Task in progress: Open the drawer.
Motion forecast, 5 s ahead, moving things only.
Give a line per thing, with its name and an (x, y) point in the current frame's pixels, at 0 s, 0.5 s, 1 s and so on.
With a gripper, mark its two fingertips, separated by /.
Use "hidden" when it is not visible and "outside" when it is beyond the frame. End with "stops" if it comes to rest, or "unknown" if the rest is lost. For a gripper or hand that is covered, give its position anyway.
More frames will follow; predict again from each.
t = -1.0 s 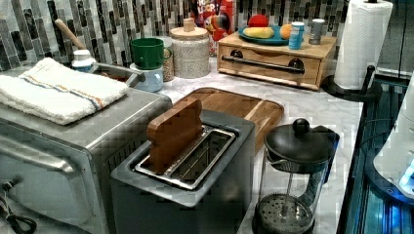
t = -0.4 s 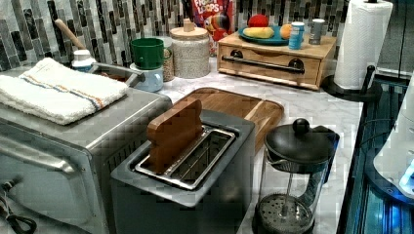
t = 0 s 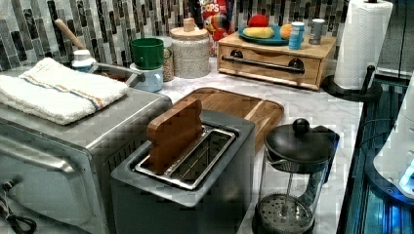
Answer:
gripper: (200, 28)/(223, 21) (220, 34)/(236, 23) (235, 34)/(247, 23) (249, 33)/(261, 22) (246, 39)/(258, 26) (240, 49)/(251, 37) (245, 65)/(256, 52) (252, 76)/(263, 63) (253, 83)/(264, 70) (250, 84)/(262, 71) (245, 86)/(259, 73)

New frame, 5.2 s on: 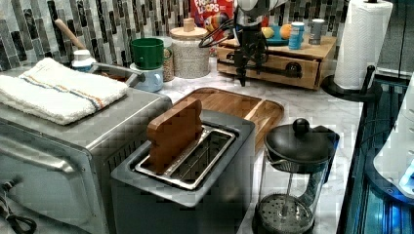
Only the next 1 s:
wooden drawer with black handle: (273, 61) (266, 68) (260, 75)
gripper: (243, 87)/(257, 74) (232, 96)/(247, 83) (220, 106)/(236, 91)

